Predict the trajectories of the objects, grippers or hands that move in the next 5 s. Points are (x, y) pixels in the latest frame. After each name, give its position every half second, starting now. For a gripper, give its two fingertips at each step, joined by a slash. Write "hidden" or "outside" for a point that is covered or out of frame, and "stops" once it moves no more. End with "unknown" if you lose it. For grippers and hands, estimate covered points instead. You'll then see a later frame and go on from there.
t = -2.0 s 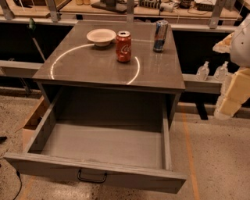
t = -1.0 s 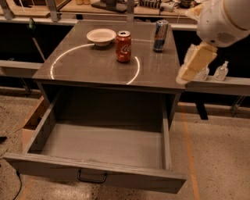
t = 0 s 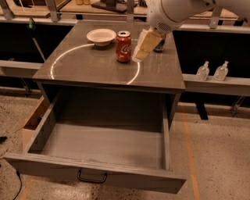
robot gripper with yellow fingers: (136, 59)/(147, 1) (130, 57)/(140, 1) (123, 54)/(129, 1) (114, 53)/(118, 0) (111, 53)/(112, 2) (109, 54)/(108, 4) (109, 53)/(106, 5) (110, 51)/(104, 5) (107, 49)/(102, 3) (104, 49)/(99, 3) (103, 49)/(99, 3)

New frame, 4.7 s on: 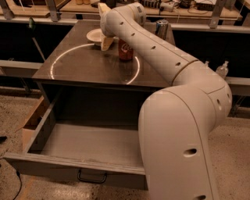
white paper bowl: (101, 37) (101, 37) (101, 37) (101, 37) (100, 36) (99, 31) (98, 29) (94, 23) (87, 21) (82, 22) (81, 21)
robot gripper with yellow fingers: (104, 50)/(99, 4) (103, 48)/(100, 3) (102, 46)/(99, 7) (101, 43)/(98, 13) (99, 39)/(96, 24) (97, 37)/(96, 28) (96, 36)/(96, 28) (94, 28)/(94, 20) (89, 23)/(89, 16) (88, 24)/(87, 17) (87, 24)/(86, 17)

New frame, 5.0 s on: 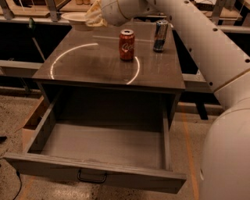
white paper bowl: (81, 21) (76, 25) (69, 38) (64, 58) (66, 83) (72, 103) (85, 110) (99, 131) (107, 143) (110, 142) (110, 142)
robot gripper with yellow fingers: (87, 24)/(86, 17) (84, 29)/(83, 21) (79, 42)/(78, 34) (76, 62)/(75, 53) (78, 89)/(77, 79) (82, 108)/(81, 99) (91, 114)/(89, 105) (100, 118)/(95, 102) (112, 127)/(95, 87) (118, 130)/(100, 72) (125, 120)/(114, 57)

